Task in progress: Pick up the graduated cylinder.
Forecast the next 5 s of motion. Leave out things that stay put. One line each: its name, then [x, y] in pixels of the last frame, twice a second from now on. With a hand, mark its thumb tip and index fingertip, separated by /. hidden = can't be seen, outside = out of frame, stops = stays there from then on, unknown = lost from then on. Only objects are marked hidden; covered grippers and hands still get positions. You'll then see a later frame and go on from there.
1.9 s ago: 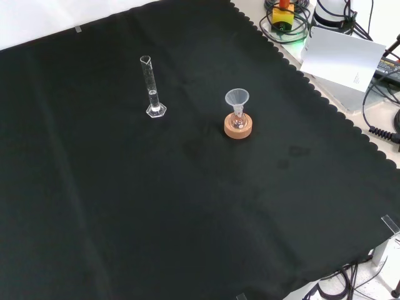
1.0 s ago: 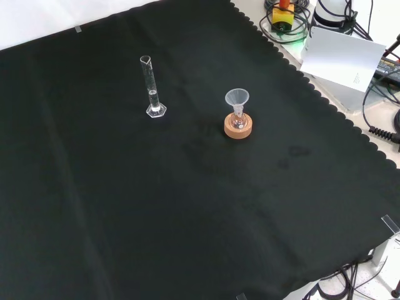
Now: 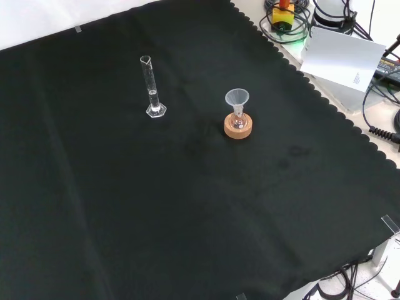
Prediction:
white and black robot hand: outside outside outside [155, 18]/[121, 12] [154, 28]/[118, 20] [156, 39]/[119, 31] [159, 50]/[121, 42] [162, 61]/[124, 52] [161, 66]/[124, 59] [161, 72]/[125, 66] [163, 78]/[129, 74]

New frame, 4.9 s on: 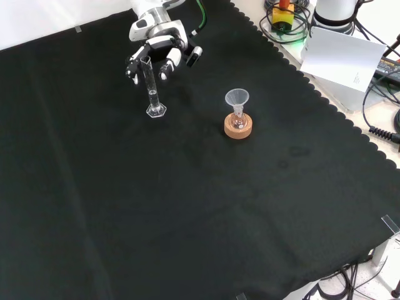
clear glass graduated cylinder: [151, 88] [151, 88] [151, 88] [151, 88] [151, 88] [151, 88] [151, 88] [151, 87] [151, 86] [151, 84] [150, 77]
white and black robot hand: [163, 77]/[129, 73] [163, 81]/[130, 77] [161, 83]/[129, 80] [162, 86]/[131, 85] [161, 86]/[132, 86] [160, 86]/[135, 86] [159, 87]/[137, 87] [158, 86]/[139, 86] [157, 86]/[140, 86] [157, 85]/[141, 85] [157, 79]/[139, 77]

